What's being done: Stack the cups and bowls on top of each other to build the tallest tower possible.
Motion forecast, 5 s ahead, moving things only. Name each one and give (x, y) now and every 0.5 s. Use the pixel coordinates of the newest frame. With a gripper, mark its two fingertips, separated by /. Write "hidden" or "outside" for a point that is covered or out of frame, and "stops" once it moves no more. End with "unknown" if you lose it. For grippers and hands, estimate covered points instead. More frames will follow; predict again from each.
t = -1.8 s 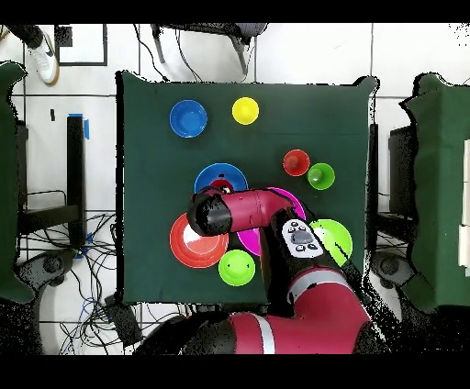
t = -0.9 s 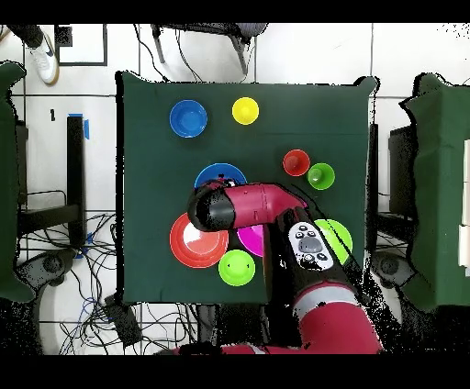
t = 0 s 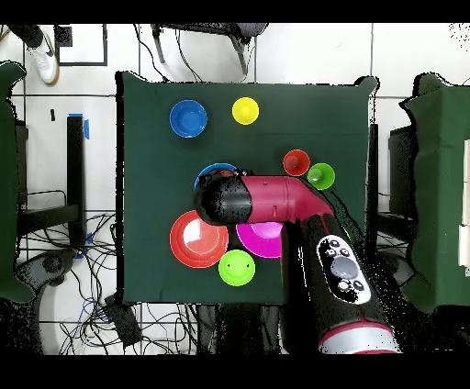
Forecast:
gripper: (223, 177)/(239, 175) (260, 181)/(276, 180) (276, 193)/(290, 192) (272, 203)/(286, 202) (274, 212)/(287, 211) (270, 221)/(284, 219) (275, 229)/(288, 224) (292, 234)/(305, 227) (301, 232)/(314, 224) (311, 233)/(324, 225) (315, 225)/(328, 217)

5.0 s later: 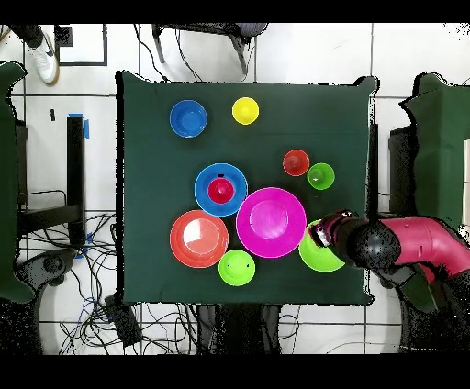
gripper: (315, 226)/(328, 218) (317, 218)/(329, 210) (323, 220)/(334, 210) (333, 224)/(344, 214) (339, 222)/(349, 212) (335, 221)/(346, 211) (330, 225)/(340, 215) (330, 225)/(340, 216) stops

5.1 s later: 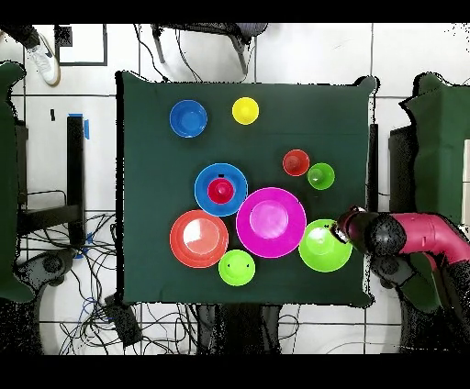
large green bowl: (325, 245) (328, 242) (327, 242) (328, 243) (335, 243) (344, 248) (327, 235) (314, 217) (294, 197) (276, 183) (270, 174)
gripper: (334, 226)/(343, 216) (340, 225)/(340, 225) (340, 225)/(340, 225) (341, 226)/(342, 226) (360, 230)/(360, 230) (371, 233)/(371, 233) (355, 219)/(355, 219) (340, 198)/(340, 198) (321, 174)/(321, 174) (299, 158)/(299, 158) (295, 152)/(295, 152)

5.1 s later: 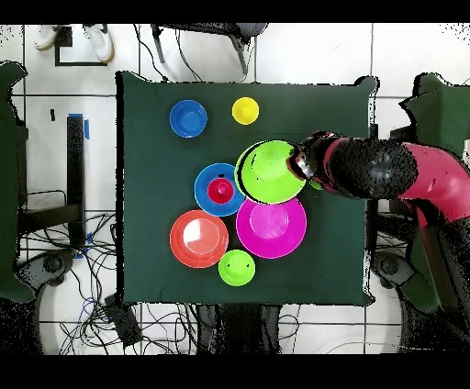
large green bowl: (270, 172) (264, 170) (238, 170) (215, 166) (210, 166) (217, 176) (217, 184) (217, 171) (223, 166) (221, 169) (218, 167)
gripper: (296, 150)/(296, 150) (288, 150)/(288, 150) (261, 152)/(261, 152) (238, 151)/(238, 151) (234, 152)/(234, 152) (244, 170)/(244, 170) (244, 173)/(244, 173) (247, 158)/(247, 158) (252, 157)/(252, 157) (252, 161)/(252, 161) (245, 161)/(245, 161)

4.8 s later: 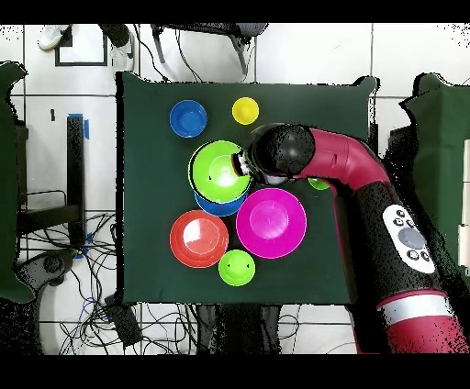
large green bowl: (220, 172) (214, 159) (217, 142) (219, 166) (225, 192) (234, 203) (236, 203) (232, 204) (227, 203) (220, 204) (212, 202)
gripper: (246, 163)/(246, 163) (244, 147)/(244, 147) (248, 135)/(248, 135) (249, 161)/(249, 161) (257, 194)/(257, 194) (260, 197)/(260, 197) (260, 196)/(260, 196) (256, 195)/(256, 195) (254, 193)/(254, 193) (244, 194)/(244, 194) (234, 191)/(234, 191)

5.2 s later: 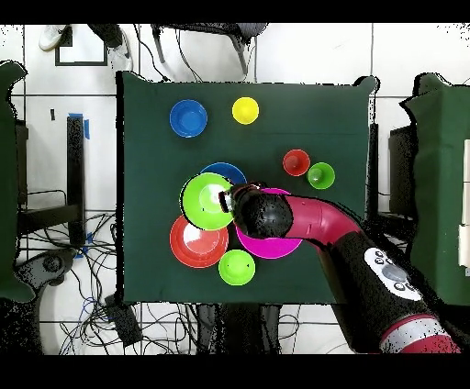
large green bowl: (209, 201) (214, 199) (220, 200) (216, 195) stops
gripper: (233, 191)/(233, 191) (239, 189)/(239, 189) (245, 189)/(245, 189) (242, 189)/(242, 189) (246, 185)/(246, 185) (247, 184)/(247, 184) (247, 184)/(247, 184) (246, 185)/(249, 184) (238, 194)/(252, 191) (237, 196)/(251, 192) (246, 191)/(260, 188)

